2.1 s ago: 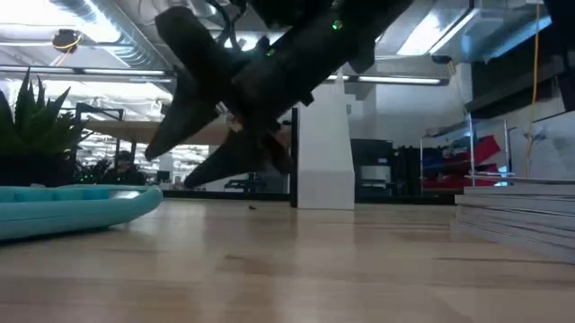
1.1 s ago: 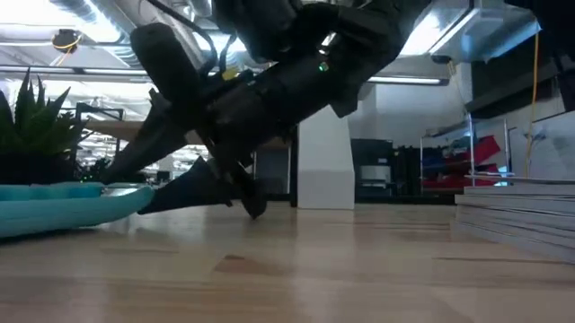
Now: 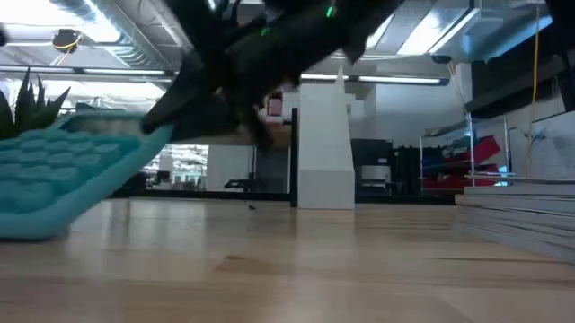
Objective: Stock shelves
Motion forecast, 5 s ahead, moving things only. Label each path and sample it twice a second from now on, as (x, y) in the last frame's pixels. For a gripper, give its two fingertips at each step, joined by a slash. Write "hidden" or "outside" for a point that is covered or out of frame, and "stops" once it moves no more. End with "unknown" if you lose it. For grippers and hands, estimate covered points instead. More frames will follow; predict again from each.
teal calculator: (65, 174) (189, 119) (226, 123) (242, 140) (222, 159) (223, 177) (234, 193) (236, 198) stops
left gripper: outside outside outside outside outside outside outside (59, 218)/(66, 214) (120, 217)/(126, 215) (180, 210)/(185, 208) (239, 193)/(245, 191)
right gripper: (143, 127)/(156, 141) (229, 77)/(240, 84) (266, 90)/(276, 97) (291, 119)/(301, 128) (263, 140)/(272, 149) (256, 154)/(271, 160) (265, 142)/(291, 152) (273, 78)/(300, 93) (317, 107)/(336, 119) (341, 96)/(358, 112) (348, 86)/(365, 102)

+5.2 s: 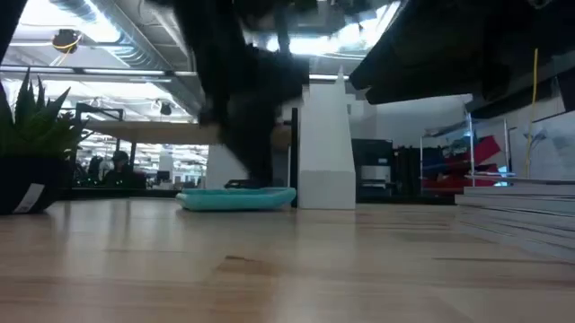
left gripper: (261, 187)/(267, 185) (256, 193)/(262, 192) (282, 199)/(286, 196) (304, 173)/(308, 170) (189, 206)/(194, 203) (215, 212)/(221, 210) (255, 208)/(261, 206) (280, 122)/(285, 120) outside outside outside
right gripper: (350, 83)/(367, 99) (341, 103)/(358, 118) (347, 96)/(364, 112) (347, 97)/(364, 114) (347, 92)/(365, 108) (347, 91)/(364, 108) (346, 90)/(364, 108) (347, 91)/(364, 109) (346, 90)/(364, 107) stops

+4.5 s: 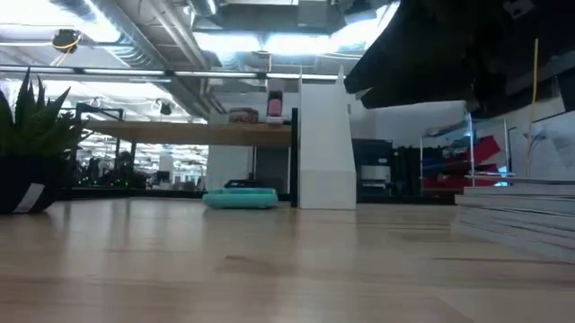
gold wire pen cup: hidden hidden hidden hidden (3, 58) (111, 69) (196, 85) (204, 98) (206, 99) (208, 101) (209, 103)
left gripper: outside outside outside outside outside outside (192, 74)/(196, 70) (197, 94)/(201, 90) (198, 92)/(203, 89) (202, 92)/(208, 89) (208, 86)/(214, 83)
right gripper: (345, 88)/(363, 104) (345, 87)/(362, 103) (344, 85)/(362, 101) (343, 83)/(361, 100) (342, 80)/(360, 97) (338, 80)/(356, 98) (334, 81)/(353, 99) (329, 85)/(348, 103) (324, 91)/(344, 108) stops

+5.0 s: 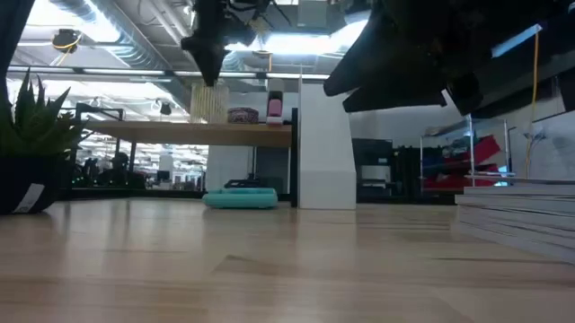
white textured cup: hidden hidden hidden hidden hidden hidden hidden (9, 31) (59, 35) (119, 47) (163, 64)
left gripper: (208, 86)/(214, 83) (222, 44)/(226, 39) outside outside outside outside outside outside outside outside (173, 34)/(170, 30)

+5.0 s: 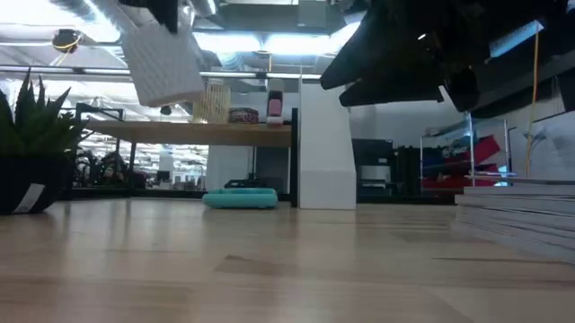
white textured cup: (163, 64) (151, 81) (135, 93) (139, 94) stops
succulent in black pot: (23, 153) (23, 153) (23, 153) (23, 153) (23, 153) (23, 153) (23, 153) (23, 153) (26, 153) (32, 153) (39, 153)
left gripper: (173, 34)/(170, 30) (166, 56)/(164, 52) (152, 74)/(154, 71) (148, 77)/(150, 74) (150, 65)/(159, 61) outside outside outside outside outside (7, 166)/(18, 161)
right gripper: (322, 84)/(341, 102) (320, 85)/(340, 103) (316, 86)/(336, 104) (314, 87)/(334, 105) (314, 87)/(334, 105) (263, 51)/(280, 77) (229, 30)/(244, 58) (223, 36)/(238, 58) (220, 40)/(235, 60) (219, 33)/(234, 55) (217, 27)/(232, 50)

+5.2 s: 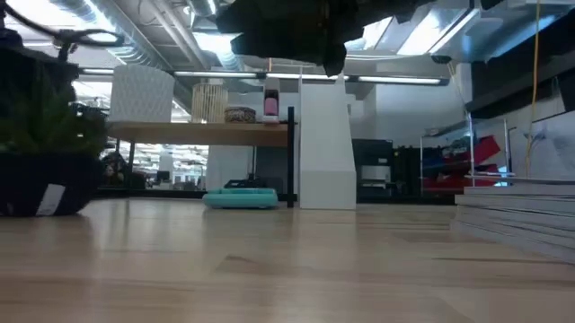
succulent in black pot: (41, 153) (116, 156) (141, 158) (144, 159) (144, 159) (142, 158) (134, 154) (131, 153) (110, 103) (103, 87) (99, 83)
left gripper: (7, 166)/(18, 161) (61, 160)/(74, 154) (27, 139)/(39, 135) (3, 174)/(14, 166) (8, 197)/(29, 188) (38, 202)/(61, 194) (90, 197)/(101, 189) (92, 197)/(102, 189) (76, 161)/(90, 153) (71, 141)/(83, 133) (66, 135)/(79, 126)
right gripper: (217, 24)/(232, 48) (235, 80)/(249, 100) (247, 111)/(259, 128) (258, 131)/(266, 143) (239, 168)/(246, 176) (207, 191)/(216, 197) (155, 196)/(181, 198) (144, 206)/(184, 209) (102, 190)/(158, 164) (95, 151)/(156, 140) (92, 139)/(154, 131)

